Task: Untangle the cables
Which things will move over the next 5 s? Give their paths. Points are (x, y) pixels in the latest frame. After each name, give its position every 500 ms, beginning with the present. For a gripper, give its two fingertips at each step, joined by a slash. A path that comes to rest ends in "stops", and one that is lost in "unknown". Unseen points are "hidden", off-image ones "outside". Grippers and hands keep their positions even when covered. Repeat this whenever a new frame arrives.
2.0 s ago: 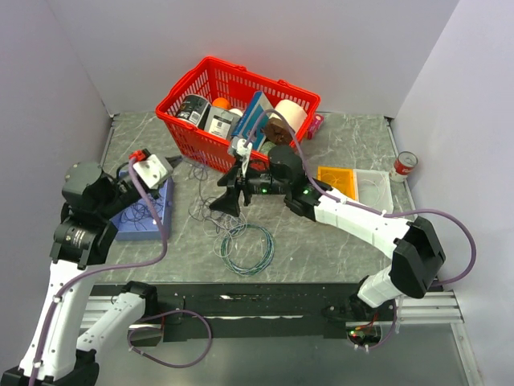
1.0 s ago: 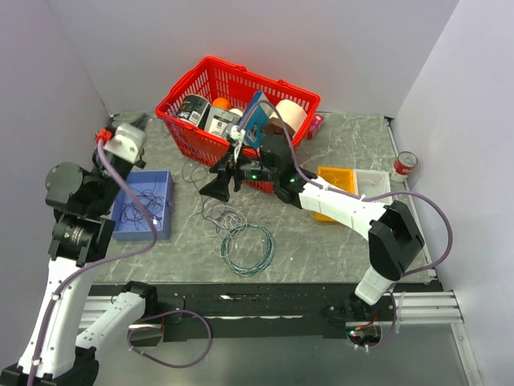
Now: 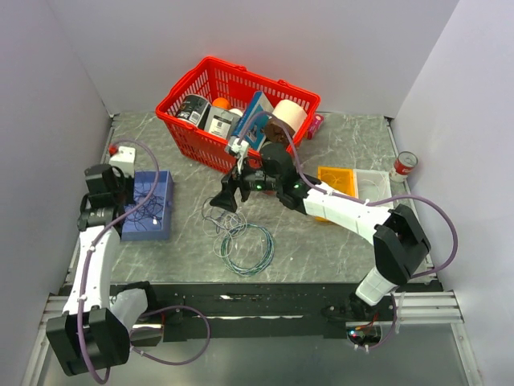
thin dark purple cable: (216, 213) (216, 213) (216, 213) (220, 215) (206, 205) (191, 195) (171, 182) (125, 155) (79, 127) (56, 135) (75, 125)
thin white cable: (226, 227) (226, 227) (226, 227) (226, 227) (225, 227) (225, 227) (221, 227) (205, 229) (189, 230) stops
thin white cable: (226, 232) (226, 232) (226, 232) (226, 232) (226, 233) (225, 233) (222, 233) (207, 234) (192, 235) stops
robot's left gripper: (125, 188)/(125, 188) (132, 188)/(158, 204) (192, 196)/(209, 207) (203, 207)/(219, 210) (211, 206)/(211, 206) (199, 190)/(199, 190) (156, 158)/(156, 158) (66, 107)/(66, 107) outside outside (53, 82)/(53, 82)
robot's right gripper: (210, 203)/(220, 182) (218, 208)/(229, 187) (230, 218)/(243, 199) (234, 218)/(248, 199) (239, 215)/(253, 196) (217, 211)/(228, 189) (198, 212)/(207, 189) (197, 218)/(208, 202) (201, 223)/(208, 214) (189, 226)/(199, 205) (197, 230)/(206, 209)

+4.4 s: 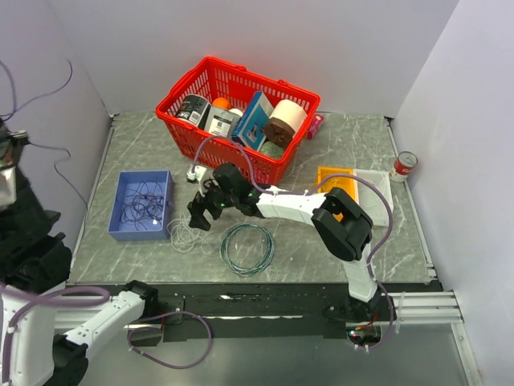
thin dark purple cable: (53, 137) (72, 127) (95, 136) (123, 176) (137, 195) stops
thin white cable: (186, 231) (186, 231) (186, 231) (186, 231) (186, 231) (186, 231) (186, 231) (190, 228) (206, 207) (219, 171) (222, 165)
thin white cable: (189, 236) (189, 236) (189, 236) (189, 236) (189, 236) (189, 236) (190, 236) (194, 235) (220, 229) (236, 207) (244, 205)
robot's left gripper: outside (57, 79)/(57, 79) (75, 100)/(75, 100) (112, 162)/(112, 162) (127, 202)/(135, 204) (138, 189)/(162, 205) (146, 187)/(170, 202) (148, 181)/(172, 197) (163, 177)/(184, 201) (190, 185)/(204, 212) (221, 189)/(229, 220)
robot's right gripper: (190, 225)/(200, 205) (196, 229)/(205, 208) (199, 230)/(209, 208) (202, 232)/(211, 210) (203, 232)/(213, 210) (190, 225)/(198, 205) (186, 226)/(187, 220) (188, 215)/(188, 215) (195, 174)/(195, 174) (207, 121)/(207, 121) (209, 107)/(209, 107)

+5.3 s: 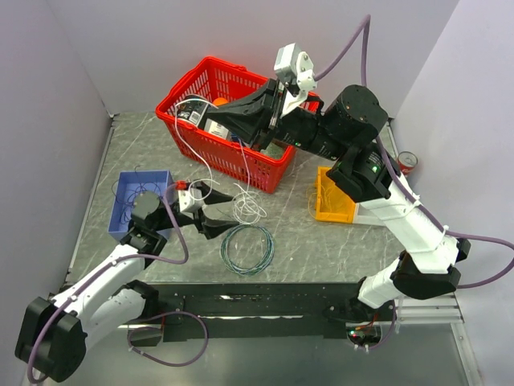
thin white cable: (222, 166) (234, 152) (265, 140) (343, 103) (395, 121) (384, 176) (378, 172) (373, 187) (371, 193) stops
thin white cable: (248, 208) (240, 194) (232, 202) (227, 214) (222, 220) stops
robot's left gripper: (235, 200)/(239, 222) (236, 206)/(236, 206) (222, 221)/(222, 221) (209, 224)/(209, 224) (200, 208)/(200, 208) (202, 210)/(202, 210) (202, 212)/(202, 212) (202, 211)/(202, 211) (201, 210)/(201, 210) (194, 205)/(208, 217) (203, 198)/(215, 210)
robot's right gripper: (206, 110)/(206, 110) (216, 102)/(216, 102) (280, 60)/(280, 60) (393, 14)/(393, 14) (411, 79)/(411, 79) (423, 122)/(423, 122) (409, 119)/(409, 119) (388, 170)/(388, 170) (373, 188)/(373, 188) (364, 165)/(390, 175) (355, 150)/(383, 156)

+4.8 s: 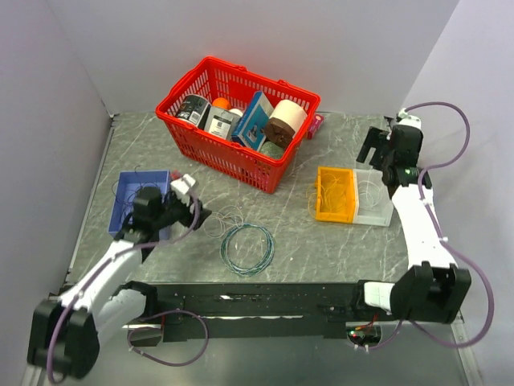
thin white cable: (222, 220) (222, 220) (222, 220) (212, 189) (213, 170) (209, 154) (208, 151) (200, 142) (193, 144) (189, 142) (187, 141)
robot's left gripper: (197, 200)/(211, 212) (204, 215)/(211, 229) (210, 217)/(210, 217) (201, 169)/(201, 169) (196, 151)/(196, 151) (198, 146)/(198, 146) (182, 116)/(182, 116) (149, 69)/(149, 69) (154, 76)/(154, 76) (167, 87)/(167, 87) (170, 90)/(170, 90)
robot's right gripper: (363, 152)/(391, 161) (352, 151)/(379, 156) (350, 150)/(378, 153) (274, 177)/(291, 151) (229, 195)/(233, 165) (199, 162)/(203, 151) (228, 151)/(228, 151) (233, 162)/(233, 162) (235, 181)/(246, 164) (225, 171)/(238, 142) (196, 157)/(209, 128)

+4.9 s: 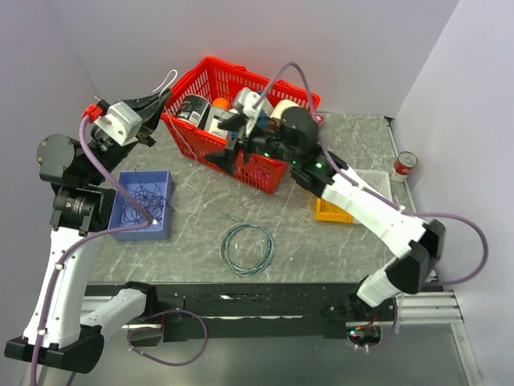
thin white cable: (181, 138) (214, 149) (255, 149) (296, 149) (356, 174) (374, 185) (371, 192) (370, 198) (370, 198) (370, 198) hidden
robot's left gripper: (170, 90)/(170, 90) (169, 88)/(169, 88) (158, 92)/(158, 92) (186, 168)/(204, 194) (189, 196)/(208, 217) (185, 200)/(205, 219) (183, 199)/(204, 217) (183, 198)/(204, 217) (171, 194)/(196, 207) (111, 202)/(140, 192) (120, 207)/(148, 201)
robot's right gripper: (203, 156)/(216, 127) (187, 159)/(194, 144) (206, 150)/(206, 150) (304, 115)/(304, 115) (392, 142)/(392, 142) (392, 153)/(392, 153) (384, 175)/(384, 175) (370, 188)/(378, 193) (361, 166)/(387, 174) (340, 174)/(368, 175) (329, 194)/(355, 196)

